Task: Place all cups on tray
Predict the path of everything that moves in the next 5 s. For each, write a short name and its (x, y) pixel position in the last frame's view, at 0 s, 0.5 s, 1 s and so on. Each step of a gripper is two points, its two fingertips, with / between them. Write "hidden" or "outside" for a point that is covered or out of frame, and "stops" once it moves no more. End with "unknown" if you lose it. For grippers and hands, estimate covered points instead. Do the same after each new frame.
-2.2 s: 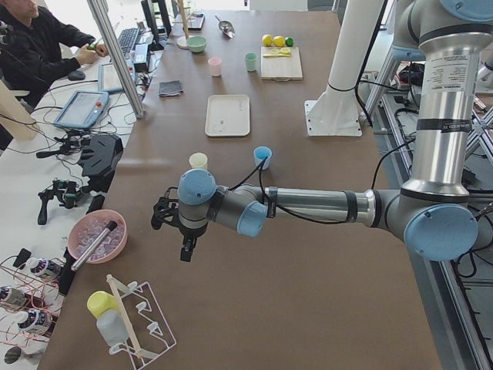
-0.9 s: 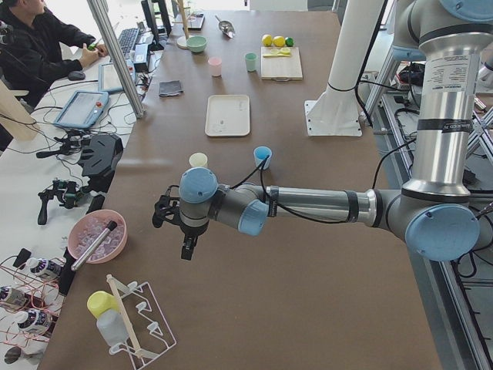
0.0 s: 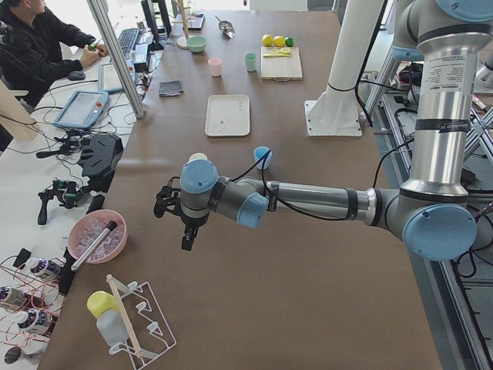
blue cup: (263, 157) (263, 157) (263, 157) (263, 157) (263, 157) (263, 157) (262, 155) (261, 152) (260, 148) (252, 132) (242, 116)
robot's left gripper: (189, 246)/(197, 220) (199, 208)/(203, 184) (218, 173)/(223, 153) (243, 163)/(246, 145) (257, 159)/(259, 142) (257, 163)/(259, 147) (256, 167)/(258, 151) (258, 167)/(261, 153) (261, 156)/(261, 156) (250, 134)/(250, 134) (240, 119)/(240, 119)
robot's right gripper: (245, 8)/(246, 3) (245, 8)/(245, 3) (245, 8)/(245, 3) (245, 8)/(245, 3) (245, 8)/(245, 2) (244, 8)/(245, 3) (241, 18)/(243, 13) (241, 31)/(243, 26) (240, 34)/(242, 29) (240, 38)/(241, 32) (242, 50)/(242, 43)

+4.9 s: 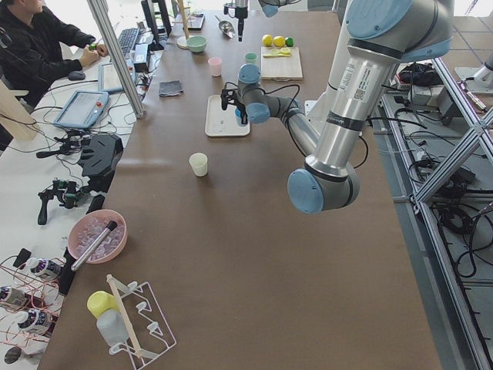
green cup: (250, 62) (250, 62) (250, 62) (250, 62) (250, 62) (248, 61) (245, 60) (241, 68) (237, 79) (237, 86) (238, 93)
robot's left gripper: (241, 121)/(241, 120) (239, 118)/(239, 118) (239, 118)/(239, 118) (236, 119)/(236, 119) (234, 122)/(234, 121) (233, 121)/(233, 118) (233, 122)/(233, 107) (226, 129)/(228, 114) (199, 152)/(206, 137) (181, 181)/(192, 166) (182, 188)/(192, 172)
robot's right gripper: (241, 46)/(241, 40) (247, 57)/(246, 50) (251, 60)/(250, 54) (251, 61)/(251, 56) (251, 62)/(251, 57) (250, 61)/(250, 61) (246, 60)/(246, 60) (237, 63)/(237, 63) (237, 79)/(237, 78) (238, 90)/(238, 90) (240, 94)/(240, 94)

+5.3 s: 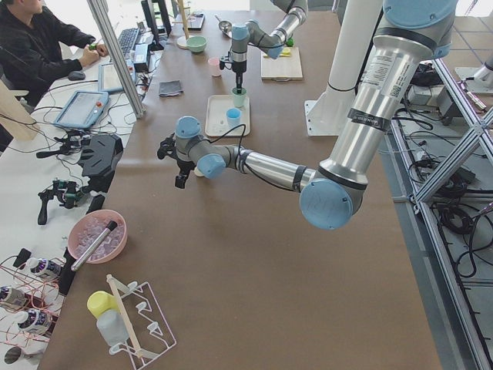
pale yellow cup: (199, 164) (199, 164) (199, 164) (199, 164) (198, 161) (195, 150) (195, 131) (207, 115) (209, 113) (211, 113) (215, 117)
robot's left gripper: (182, 187)/(192, 170) (187, 177)/(194, 159) (197, 174)/(203, 157) (198, 174)/(203, 162) (198, 173)/(200, 166) (192, 158)/(193, 158) (196, 136)/(196, 136) (208, 121)/(208, 121) (211, 119)/(211, 118) (212, 119)/(212, 119) (217, 122)/(217, 121)
robot's right gripper: (239, 95)/(239, 95) (236, 97)/(237, 92) (231, 87)/(233, 80) (229, 79)/(231, 73) (228, 75)/(231, 70) (225, 71)/(228, 65) (220, 60)/(221, 53) (216, 54)/(216, 47) (214, 58)/(214, 51) (216, 65)/(216, 57) (217, 66)/(217, 59)

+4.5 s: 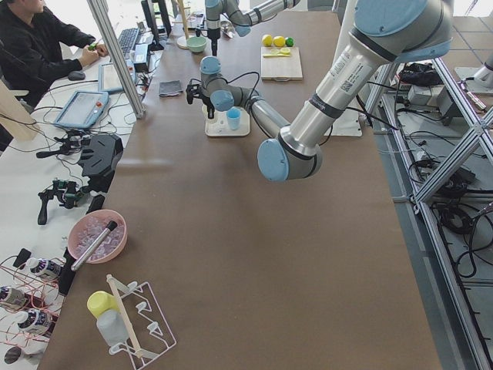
pale yellow cup: (210, 113) (215, 117) (219, 120) stops
pink cup: (215, 66) (215, 66) (215, 66) (213, 62) (212, 59) (211, 62) (215, 76) (219, 89) (218, 93) (215, 96) (215, 97)
robot's left gripper: (211, 119)/(211, 119) (217, 121)/(217, 121) (218, 123)/(218, 121) (219, 126)/(220, 112) (216, 124)/(217, 109) (204, 138)/(209, 123) (191, 164)/(197, 148) (181, 184)/(188, 166) (183, 196)/(190, 177) (189, 204)/(195, 185) (200, 207)/(207, 186)
robot's right gripper: (216, 64)/(216, 57) (217, 66)/(217, 59) (217, 66)/(218, 60) (217, 66)/(217, 65) (214, 59)/(214, 59) (212, 62)/(212, 62) (218, 79)/(218, 78) (220, 89)/(220, 89) (218, 93)/(218, 92) (212, 86)/(214, 82) (208, 56)/(210, 50)

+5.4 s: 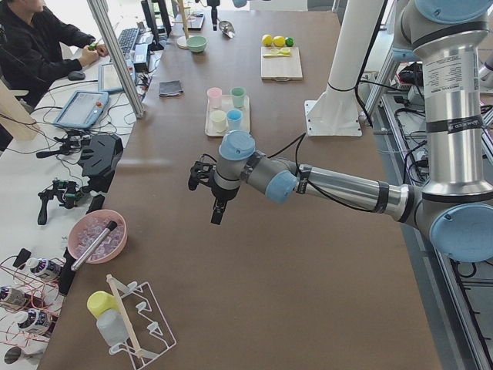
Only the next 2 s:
robot's left gripper: (214, 221)/(220, 198) (227, 238)/(231, 213) (231, 245)/(234, 218) (229, 249)/(232, 222) (224, 253)/(227, 226)
robot's right gripper: (215, 34)/(215, 29) (230, 19)/(229, 13) (239, 13)/(238, 8) stops

